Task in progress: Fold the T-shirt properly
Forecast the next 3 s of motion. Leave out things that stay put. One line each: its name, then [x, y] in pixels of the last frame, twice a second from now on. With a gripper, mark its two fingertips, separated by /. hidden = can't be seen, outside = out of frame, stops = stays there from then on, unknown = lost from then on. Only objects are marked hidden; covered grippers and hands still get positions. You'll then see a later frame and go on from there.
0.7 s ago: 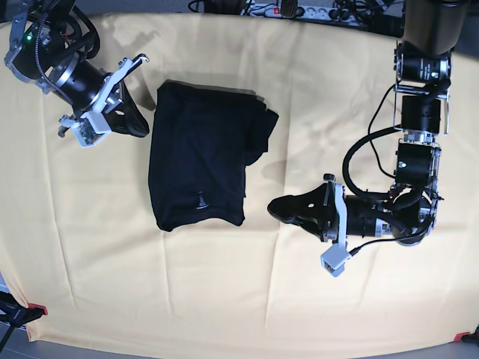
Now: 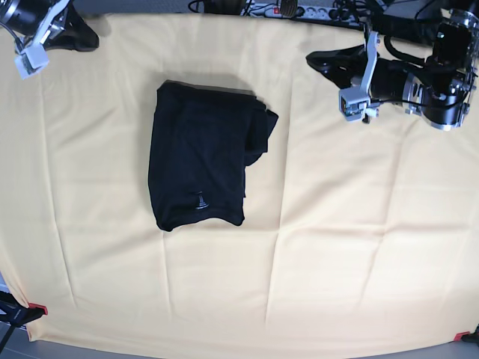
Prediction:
robot's left gripper: [302, 59]/[302, 58] outside outside outside outside outside outside
robot's right gripper: [99, 47]/[98, 48] outside outside outside outside outside outside

